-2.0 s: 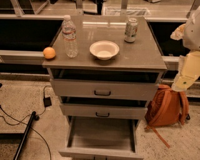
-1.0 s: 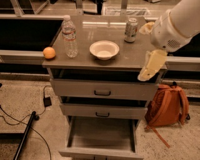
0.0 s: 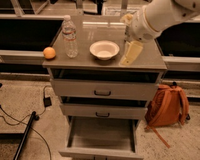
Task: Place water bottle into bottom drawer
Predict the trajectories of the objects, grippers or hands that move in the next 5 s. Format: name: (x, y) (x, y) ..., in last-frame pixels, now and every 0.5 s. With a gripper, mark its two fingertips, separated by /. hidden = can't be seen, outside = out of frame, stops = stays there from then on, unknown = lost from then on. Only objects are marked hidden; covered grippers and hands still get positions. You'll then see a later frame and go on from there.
clear plastic water bottle: (70, 37) (70, 37) (70, 37) (70, 37) (70, 37) (70, 37) (67, 37) (73, 37) (84, 39) (92, 50) (93, 53)
white paper bowl: (104, 50) (104, 50) (104, 50) (104, 50) (104, 50) (104, 50) (104, 50) (104, 50) (108, 50) (110, 50) hidden
robot gripper with yellow fingers: (122, 64)/(121, 21) (103, 53)/(104, 14) (87, 47)/(93, 12) (77, 47)/(85, 16) (69, 47)/(77, 18) (62, 44)/(71, 19) (56, 37)/(65, 22) (63, 37)/(70, 22) (76, 40)/(82, 22) (84, 53)/(90, 35) (85, 56)/(91, 39)

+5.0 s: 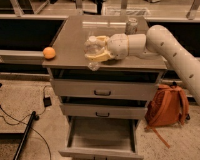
clear plastic water bottle: (93, 53) (94, 55) (96, 62) (100, 70) (107, 82) (114, 94) (115, 99) (116, 112) (116, 118) (117, 122) (120, 126)
robot gripper with yellow fingers: (85, 56)/(91, 39) (86, 58)/(92, 41) (88, 66)/(94, 48) (92, 75)/(97, 56) (99, 87)/(102, 70) (107, 99)/(108, 84) (109, 103)/(108, 90) (111, 116)/(111, 103) (111, 122)/(111, 109) (112, 126)/(112, 115) (115, 130)/(115, 119)

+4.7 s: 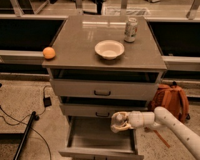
clear plastic water bottle: (118, 122) (121, 128) (122, 132) (122, 134) (121, 138) (121, 141) (121, 143) (122, 144) (122, 145) (122, 146) (122, 147)
robot gripper with yellow fingers: (112, 126)/(113, 115) (116, 131)/(117, 121) (117, 134)/(118, 125) (117, 136)/(117, 127) (116, 140)/(117, 131) (116, 144)/(117, 135) (117, 146)/(117, 137) (117, 146)/(118, 138) (118, 147)/(118, 138) (120, 151)/(120, 135) (122, 155)/(122, 131)

